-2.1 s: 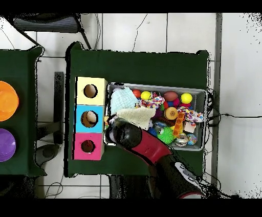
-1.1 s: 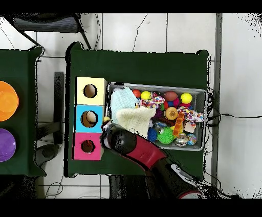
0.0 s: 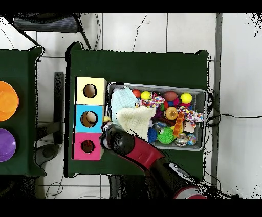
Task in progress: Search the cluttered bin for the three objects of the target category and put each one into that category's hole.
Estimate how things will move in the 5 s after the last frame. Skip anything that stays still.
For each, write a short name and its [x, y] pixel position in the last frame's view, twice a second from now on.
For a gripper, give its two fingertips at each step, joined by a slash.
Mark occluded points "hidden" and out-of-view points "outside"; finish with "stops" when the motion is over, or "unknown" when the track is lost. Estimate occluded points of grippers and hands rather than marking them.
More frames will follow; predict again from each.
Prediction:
small yellow plush keychain: [108, 120] [110, 119] [110, 118] [110, 118] [113, 118] [114, 119] [111, 129] [101, 143] [93, 147] [96, 149] [95, 155]
green spiky ball with eyes: hidden hidden hidden hidden hidden hidden [113, 128] [112, 129] [110, 130] [111, 132] [111, 134]
gripper: [106, 126]/[111, 131] [107, 124]/[112, 129] [107, 124]/[110, 127] [108, 124]/[108, 124] [110, 125]/[110, 125] [112, 125]/[112, 125] [110, 135]/[110, 135] [99, 150]/[99, 150] [90, 154]/[91, 155] [94, 156]/[94, 157] [92, 165]/[93, 165]

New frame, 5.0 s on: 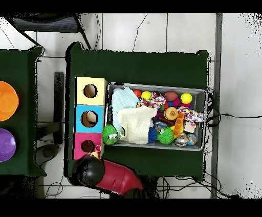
small yellow plush keychain: [95, 155] [91, 155] [89, 154] [88, 154] [86, 153] [86, 150] [88, 149] [89, 147] [89, 145] stops
green spiky ball with eyes: [111, 135] [111, 135] [111, 135] [111, 135] [111, 135] [111, 135] [111, 135] [112, 132] [113, 129] stops
gripper: [92, 165]/[92, 165] [86, 162]/[86, 163] [82, 160]/[82, 160] [81, 160]/[81, 160] [80, 162]/[80, 162] [81, 159]/[81, 159] [83, 157]/[83, 157] [81, 154]/[87, 159] [82, 153]/[88, 158] [83, 152]/[89, 157] [84, 149]/[92, 153]

